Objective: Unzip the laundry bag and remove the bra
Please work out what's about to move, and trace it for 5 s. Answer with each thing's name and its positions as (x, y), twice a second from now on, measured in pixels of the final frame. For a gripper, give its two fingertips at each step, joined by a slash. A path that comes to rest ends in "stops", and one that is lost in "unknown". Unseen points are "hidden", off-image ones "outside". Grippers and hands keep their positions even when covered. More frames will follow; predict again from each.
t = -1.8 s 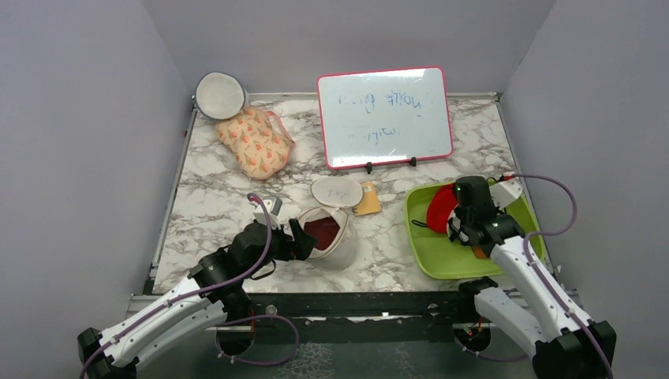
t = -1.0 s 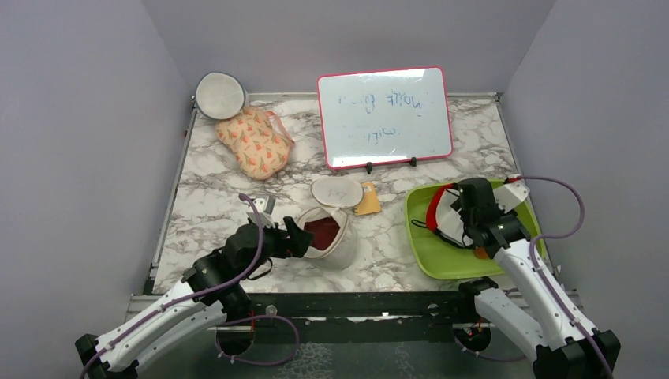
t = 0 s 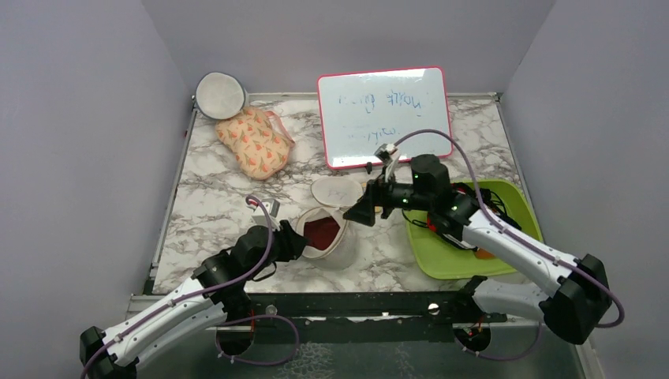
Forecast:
robot's right gripper: (345, 214)/(357, 202) (315, 228)/(321, 223) (322, 269)/(326, 264) (315, 262)/(325, 252) (306, 250)/(317, 237) (304, 249)/(315, 237) (303, 246)/(314, 236) (311, 239)/(313, 238) (314, 241)/(317, 239) (310, 241)/(315, 236) (315, 241)/(317, 240)

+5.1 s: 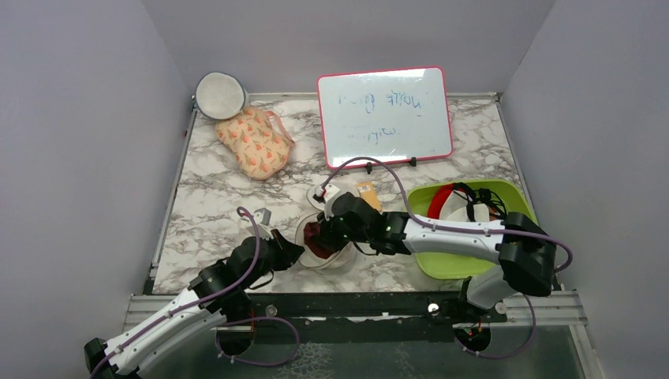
dark red bra: (319, 240) (314, 235) (305, 224) (306, 227) (305, 215) (311, 217) (333, 185) (410, 171) (471, 177) (508, 195) (483, 205)
robot's left gripper: (301, 248)/(303, 248) (301, 249)/(303, 249) (307, 246)/(309, 246) (310, 245)/(312, 245) (312, 246)/(314, 246) (311, 248)/(313, 248) (306, 247)/(308, 247) (298, 243)/(310, 243) (289, 238)/(311, 237) (283, 224)/(309, 223) (280, 222)/(306, 222)
robot's right gripper: (317, 241)/(318, 240) (311, 239)/(312, 238) (300, 219)/(301, 218) (305, 224)/(306, 223) (299, 198)/(300, 197) (308, 203)/(309, 203) (342, 165)/(343, 164) (424, 154)/(426, 154) (482, 159)/(485, 160) (499, 178)/(501, 178) (454, 174)/(455, 175)

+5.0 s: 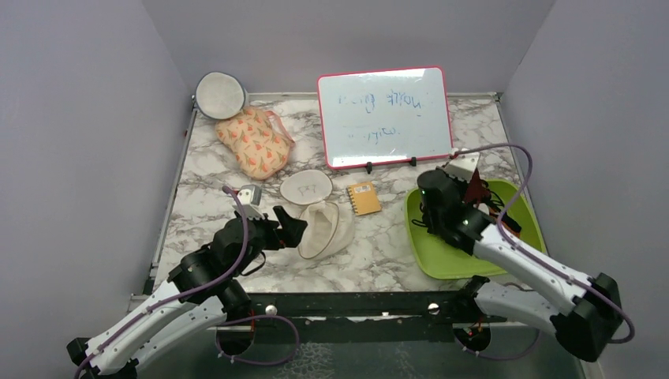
dark red bra: (481, 205) (456, 224) (453, 230) (451, 234) stops
white mesh laundry bag with round lid: (320, 217) (320, 217) (320, 217) (320, 217) (320, 217) (320, 217) (319, 215) (316, 211) (311, 207) (315, 213) (316, 214)
robot's left gripper: (280, 222)/(306, 222) (279, 224)/(305, 223) (278, 220)/(306, 221) (285, 220)/(315, 223) (275, 189)/(303, 187) (284, 206)/(297, 194) (288, 193)/(292, 187) (287, 173)/(288, 172) (282, 173)/(284, 174) (297, 189)/(299, 191) (298, 190)/(300, 192)
robot's right gripper: (454, 174)/(455, 175) (462, 205)/(464, 206) (472, 217)/(473, 218) (446, 210)/(455, 217) (438, 183)/(467, 197) (405, 190)/(435, 191) (408, 189)/(437, 189) (406, 191)/(435, 190) (369, 209)/(387, 203) (341, 205)/(353, 202) (316, 162)/(332, 182)

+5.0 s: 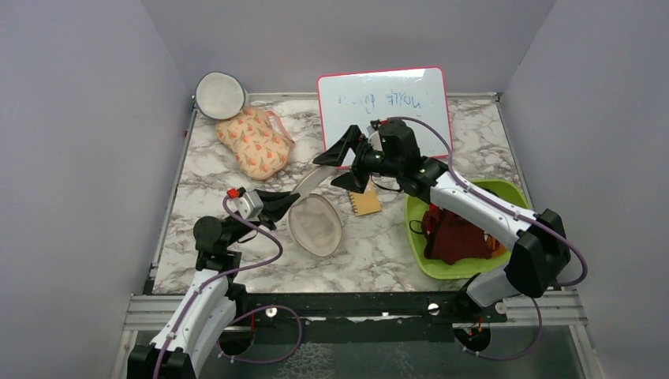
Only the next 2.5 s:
robot's left gripper: (298, 190)/(300, 193) (299, 191)/(302, 196) (298, 187)/(309, 214) (284, 170)/(303, 193) (274, 170)/(295, 187) (271, 170)/(295, 188)
robot's right gripper: (315, 161)/(331, 182) (325, 175)/(328, 181) (329, 184)/(330, 186) (319, 202)/(321, 203) (316, 218)/(324, 222) (333, 204)/(354, 201)

